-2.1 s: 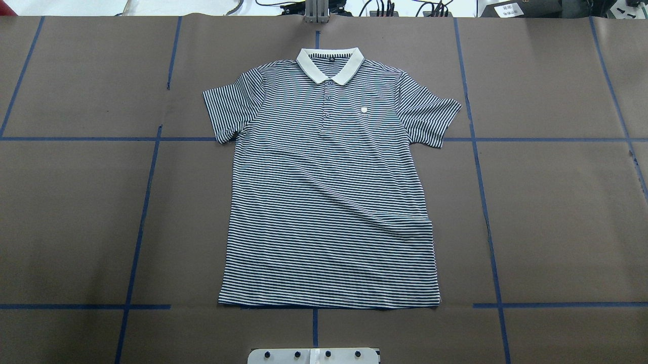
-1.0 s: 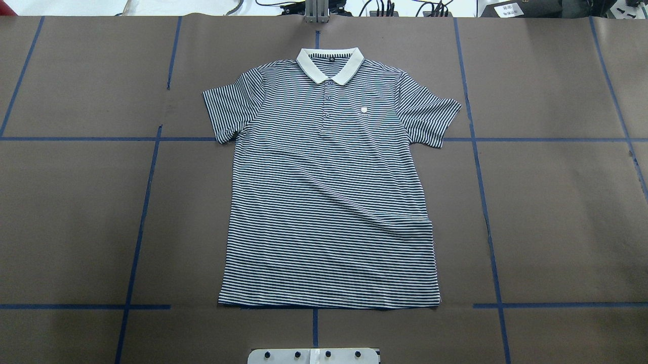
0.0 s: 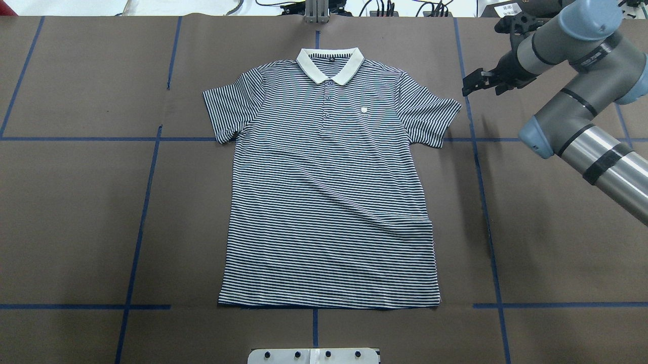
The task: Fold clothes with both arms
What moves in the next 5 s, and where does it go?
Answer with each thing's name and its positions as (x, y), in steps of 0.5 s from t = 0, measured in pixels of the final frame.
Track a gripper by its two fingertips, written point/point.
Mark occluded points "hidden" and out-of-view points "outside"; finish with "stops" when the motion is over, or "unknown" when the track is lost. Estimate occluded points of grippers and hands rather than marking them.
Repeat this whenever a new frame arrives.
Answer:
robot's right gripper: (464, 93)/(495, 92) (441, 101)/(469, 99) (439, 108)/(466, 105) (441, 109)/(463, 107) (450, 107)/(451, 107) (439, 103)/(439, 103) (399, 117)/(400, 117) (347, 92)/(347, 92) (334, 91)/(341, 89) (337, 89)/(365, 83) (360, 84)/(392, 78)

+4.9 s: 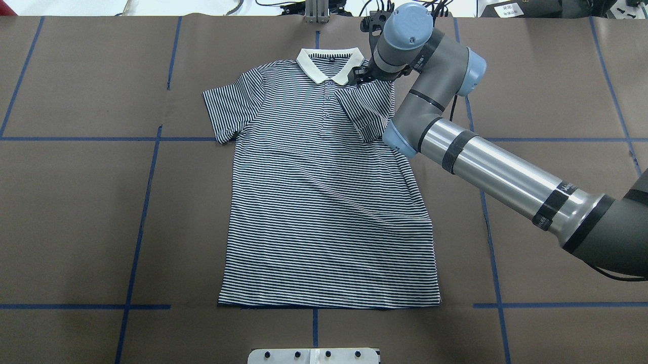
robot's left gripper: outside outside outside outside outside outside/(4, 59) (82, 77)/(123, 74) (160, 91)/(196, 82) (187, 88)/(219, 82) (194, 90)/(225, 86) (193, 91)/(223, 89)
robot's right gripper: (358, 85)/(389, 79) (371, 77)/(402, 71) (381, 76)/(395, 73) (398, 73)/(398, 73) (407, 72)/(408, 71) (394, 68)/(420, 62) (427, 78)/(465, 71) (461, 92)/(500, 83) (467, 91)/(506, 86) stops

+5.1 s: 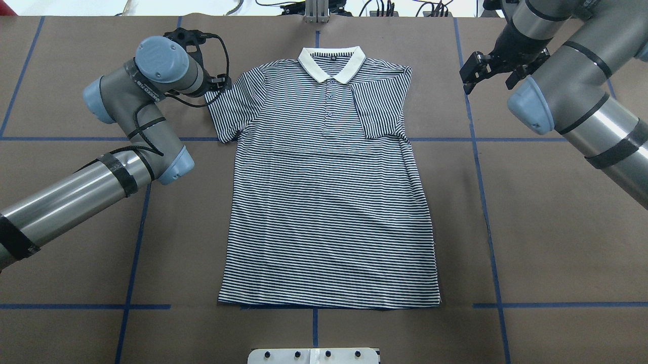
robot's left gripper: (194, 92)/(223, 89) (196, 94)/(224, 92) (200, 94)/(223, 92) (212, 93)/(216, 92) (224, 85)/(225, 85) (245, 89)/(246, 89) (281, 88)/(282, 88) (281, 85)/(294, 80) (275, 86)/(307, 75) (244, 110)/(280, 101) (210, 126)/(250, 119)
robot's right gripper: (466, 92)/(505, 87) (466, 92)/(505, 87) (466, 92)/(505, 87) (467, 92)/(505, 88) (468, 94)/(506, 89) (470, 95)/(508, 90) (470, 96)/(508, 91) (469, 97)/(508, 92) (473, 100)/(510, 95) (467, 128)/(504, 129) (443, 196)/(480, 203)

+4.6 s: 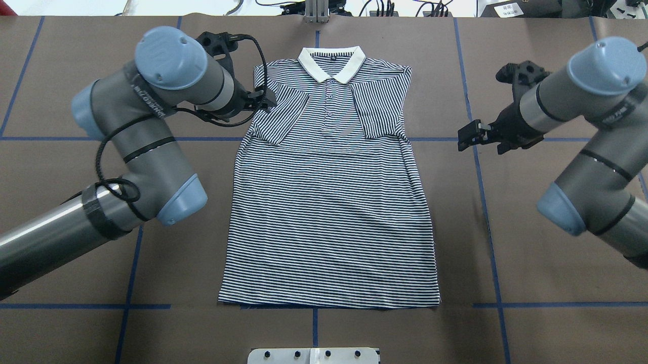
robot's left gripper: (231, 116)/(268, 108) (207, 128)/(248, 120) (207, 128)/(248, 121) (209, 128)/(251, 121) (209, 128)/(251, 121) (210, 129)/(252, 122) (206, 192)/(248, 178) (206, 295)/(246, 274) (205, 316)/(244, 295) (203, 310)/(240, 290) (202, 303)/(238, 284)
robot's right gripper: (460, 146)/(497, 149) (432, 218)/(469, 225) (412, 267)/(450, 275) (413, 284)/(450, 292) (420, 289)/(440, 293) (431, 291)/(432, 291) (430, 291)/(430, 291) (428, 289)/(428, 289) stops

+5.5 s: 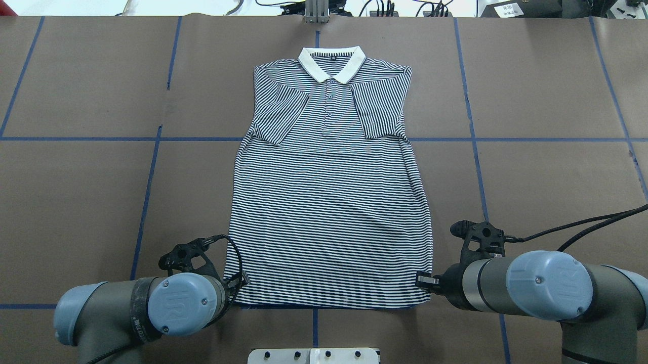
striped polo shirt: (330, 186) (330, 186) (330, 186) (330, 200) (330, 216) (328, 230) (326, 210) (327, 182) (326, 169) (325, 162) (324, 158)
robot's left gripper: (203, 302)/(238, 283) (214, 299)/(238, 285) (232, 292)/(232, 292) (237, 291)/(238, 291) (221, 319)/(222, 319) (206, 350)/(207, 349) (210, 279)/(211, 279) (213, 209)/(214, 209) (221, 145)/(222, 145) (224, 112)/(225, 112) (227, 109)/(228, 109)
robot's right gripper: (426, 286)/(426, 286) (427, 286)/(427, 286) (427, 285)/(428, 285) (428, 290)/(429, 290) (445, 315)/(446, 315) (447, 319)/(448, 319) (434, 254)/(435, 254) (434, 185)/(435, 186) (423, 144)/(424, 144) (420, 119)/(420, 120) (407, 104)/(408, 105)

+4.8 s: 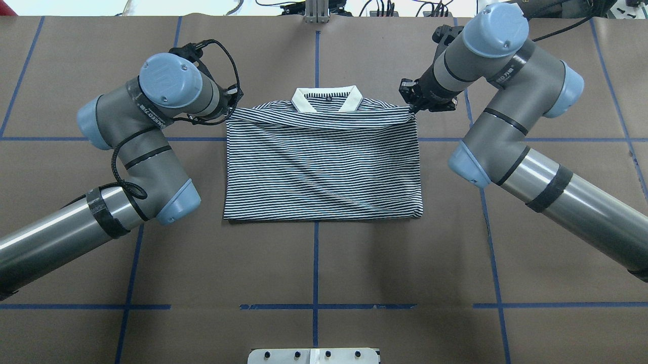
striped polo shirt: (324, 160) (324, 156) (325, 156) (325, 156) (325, 156) (325, 156) (325, 156) (325, 156) (325, 156) (333, 167) (346, 187)
robot's left gripper: (226, 110)/(226, 109) (228, 109)/(229, 109) (232, 109)/(232, 109) (236, 108)/(237, 108) (229, 113)/(244, 103) (219, 115)/(250, 95) stops
robot's right gripper: (411, 110)/(412, 110) (411, 96)/(412, 97) (414, 95)/(414, 96) (409, 97)/(411, 97) (401, 97)/(421, 103) (406, 112)/(440, 121) (400, 125)/(433, 136) (388, 181)/(422, 194) (393, 197)/(424, 208) (405, 201)/(412, 204) (415, 216)/(416, 216)

